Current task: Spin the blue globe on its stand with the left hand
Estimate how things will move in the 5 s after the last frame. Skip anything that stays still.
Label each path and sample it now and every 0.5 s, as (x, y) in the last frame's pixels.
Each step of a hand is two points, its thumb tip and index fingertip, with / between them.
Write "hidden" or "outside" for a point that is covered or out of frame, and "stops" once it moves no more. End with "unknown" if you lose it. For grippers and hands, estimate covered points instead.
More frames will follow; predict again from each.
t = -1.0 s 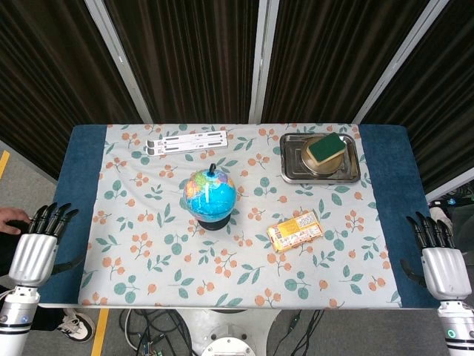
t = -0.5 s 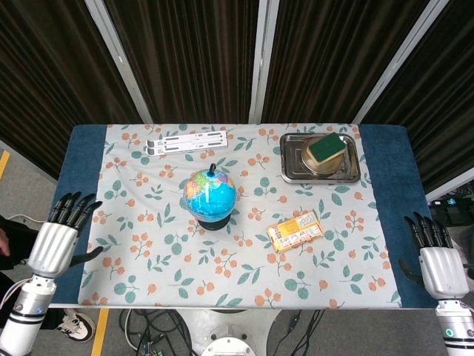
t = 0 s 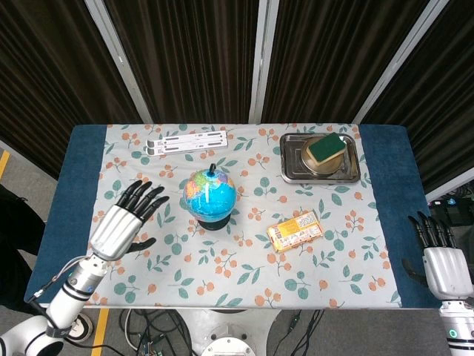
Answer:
left robot hand: (156, 240)/(169, 198) (187, 241)/(207, 202) (190, 239)/(210, 200) (178, 234)/(195, 194) (167, 227)/(180, 185) (195, 243)/(217, 205) (194, 241)/(215, 204) (184, 238)/(202, 199) (165, 229)/(178, 187) (191, 240)/(212, 201) (187, 239)/(206, 199)

